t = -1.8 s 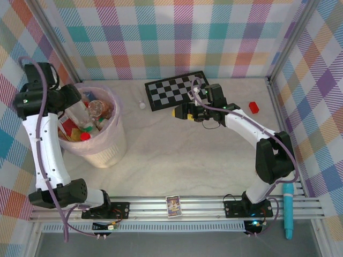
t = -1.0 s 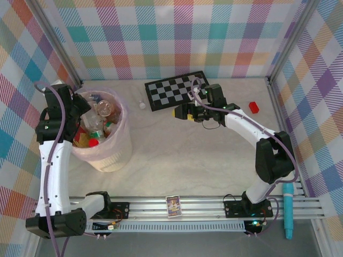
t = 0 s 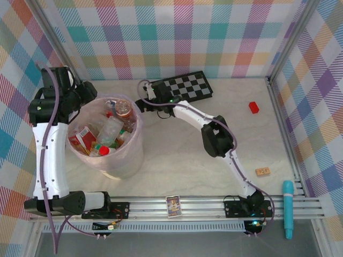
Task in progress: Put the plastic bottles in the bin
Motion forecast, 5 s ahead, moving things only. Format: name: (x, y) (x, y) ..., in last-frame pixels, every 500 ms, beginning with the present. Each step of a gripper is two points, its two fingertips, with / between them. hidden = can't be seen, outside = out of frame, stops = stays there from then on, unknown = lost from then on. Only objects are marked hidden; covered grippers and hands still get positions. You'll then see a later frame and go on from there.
white bin with pink liner: (107, 136) (108, 136) (108, 136) (111, 136) (121, 136) (130, 135) (161, 134) stops
robot's left gripper: (81, 96)/(92, 90) (108, 92)/(118, 89) (118, 108)/(125, 106) (82, 98)/(94, 91) (70, 115)/(77, 103) (98, 109)/(106, 101) (141, 97)/(151, 91) (111, 67)/(123, 55) (121, 91)/(133, 81) (136, 101)/(148, 93) (138, 102)/(144, 98)
robot's right gripper: (135, 107)/(147, 104) (132, 104)/(145, 101) (133, 100)/(146, 100) (134, 106)/(146, 108) (171, 76)/(182, 81) (185, 98)/(196, 102) (222, 106)/(233, 115) (224, 111)/(236, 120) (226, 116)/(239, 125) (225, 122)/(239, 132) (225, 124)/(238, 133)

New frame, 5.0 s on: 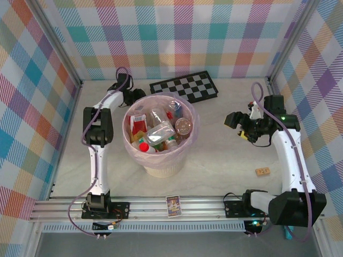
clear plastic bottle with white cap: hidden (118, 87) (134, 85) (151, 85) (155, 95) (156, 103) (154, 109) stops
robot's left gripper: (138, 102)/(144, 98) (123, 98)/(130, 94) (118, 76)/(127, 75) (150, 90)/(157, 93) (151, 91)/(165, 95) (121, 101)/(135, 97) (126, 117)/(138, 111) (128, 115)/(140, 108) (129, 114)/(140, 107) (129, 103)/(145, 96) (84, 108)/(105, 99)
robot's right gripper: (225, 124)/(238, 133) (223, 117)/(234, 125) (184, 92)/(194, 87) (153, 77)/(167, 71) (155, 76)/(164, 73) (159, 80)/(168, 79) (151, 98)/(161, 95) (153, 89)/(169, 82) (152, 90)/(161, 86) (165, 80)/(176, 76) (214, 96)/(232, 98)

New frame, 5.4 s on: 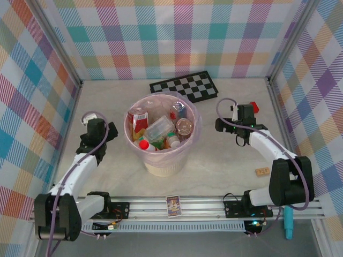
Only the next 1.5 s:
robot's left gripper: (90, 134)/(108, 126) (99, 133)/(117, 126) (101, 128)/(119, 123) (106, 130)/(124, 127)
robot's right gripper: (219, 123)/(237, 124) (222, 124)/(239, 124) (226, 124)/(243, 123) (227, 124)/(244, 124)

